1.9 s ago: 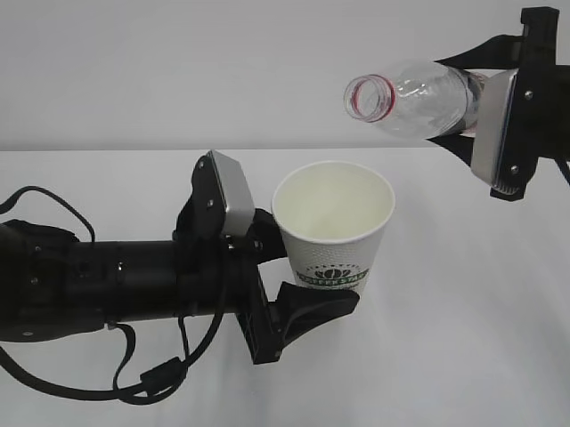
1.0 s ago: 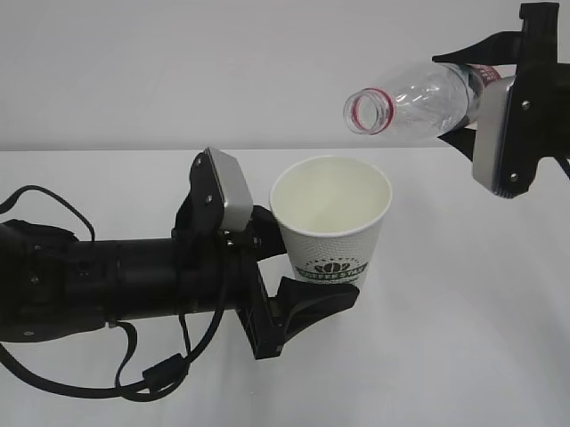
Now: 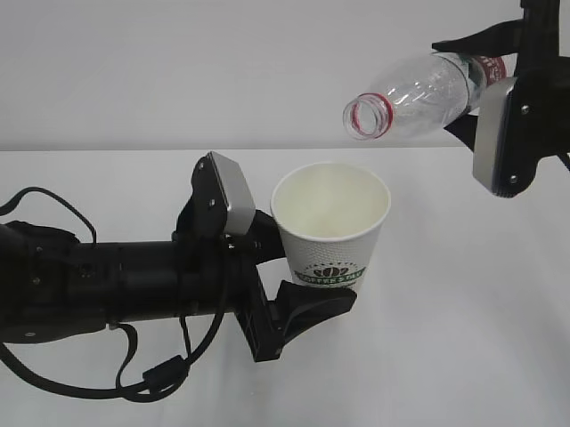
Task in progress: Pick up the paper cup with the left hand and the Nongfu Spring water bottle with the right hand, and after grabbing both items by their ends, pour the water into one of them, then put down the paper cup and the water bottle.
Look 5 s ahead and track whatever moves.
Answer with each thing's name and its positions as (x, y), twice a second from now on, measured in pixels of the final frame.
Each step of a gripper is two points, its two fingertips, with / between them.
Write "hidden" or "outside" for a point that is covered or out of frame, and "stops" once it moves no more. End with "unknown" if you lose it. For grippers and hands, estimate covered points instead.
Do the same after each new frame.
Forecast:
white paper cup with green logo: (330, 230) (331, 228) (332, 229) (334, 234) (335, 238) (336, 242) (336, 245) stops
robot's left gripper: (320, 248)/(347, 295) (322, 246)/(349, 293) (323, 247)/(349, 294) (325, 251)/(350, 300) (326, 253)/(350, 303) (326, 262)/(349, 315) stops

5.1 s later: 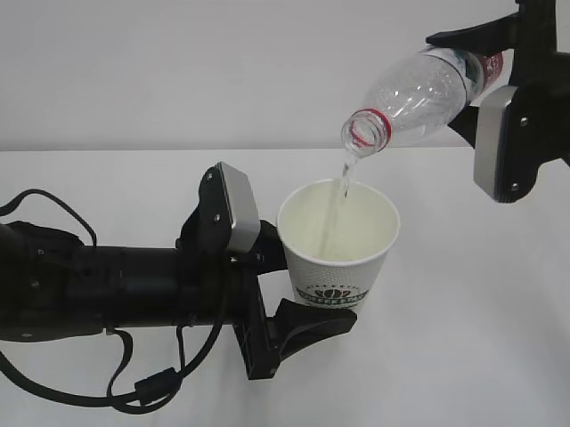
white paper cup with green logo: (337, 248) (337, 248) (343, 254) (350, 260) (348, 257) (346, 251) stops
robot's left gripper: (324, 263)/(347, 316) (324, 263)/(347, 316) (324, 263)/(347, 316) (336, 274)/(359, 330) (336, 274)/(358, 330) (333, 266)/(358, 318) stops

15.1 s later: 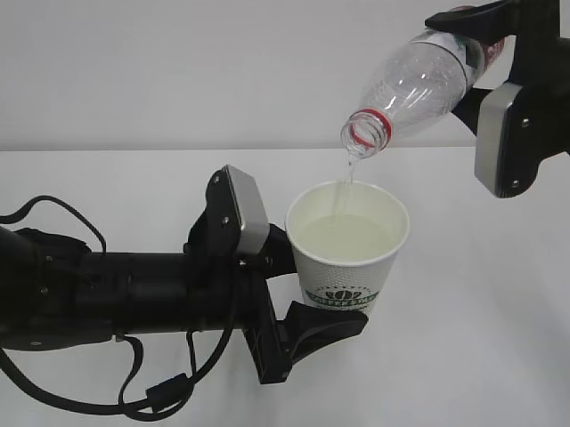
clear plastic water bottle with red label: (429, 81) (429, 81) (430, 77) (430, 71) (430, 61) (435, 47) (439, 38) (441, 33) (446, 30) stops
robot's right gripper: (435, 84)/(437, 26) (435, 84)/(437, 26) (435, 84)/(438, 25) (433, 84)/(440, 24) (430, 84)/(443, 22) (426, 84)/(447, 22) (424, 84)/(449, 23) (422, 83)/(451, 24) (420, 80)/(453, 27) (418, 75)/(453, 30) (415, 68)/(450, 24)

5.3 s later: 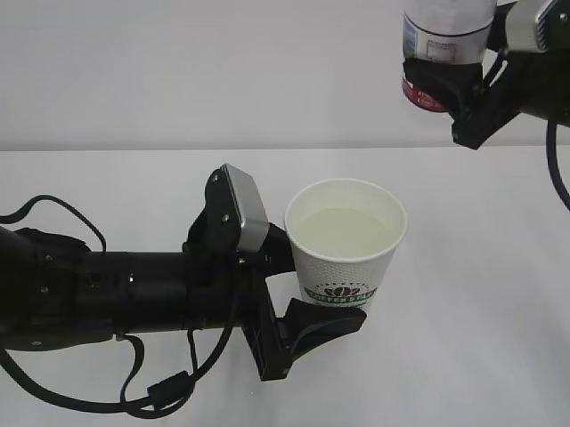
clear plastic water bottle with red label: (450, 28) (458, 55) (485, 89) (516, 101) (532, 107) (525, 116) (510, 133) (495, 149) (484, 158) (475, 160) (471, 160)
robot's right gripper: (416, 67)/(452, 27) (422, 95)/(460, 67) (450, 123)/(491, 104) (486, 142)/(533, 128) (495, 137)/(543, 122) (486, 159)/(532, 146) (478, 193)/(521, 183) (466, 185)/(507, 177) (452, 185)/(490, 178) (443, 186)/(483, 177) (438, 193)/(483, 183)

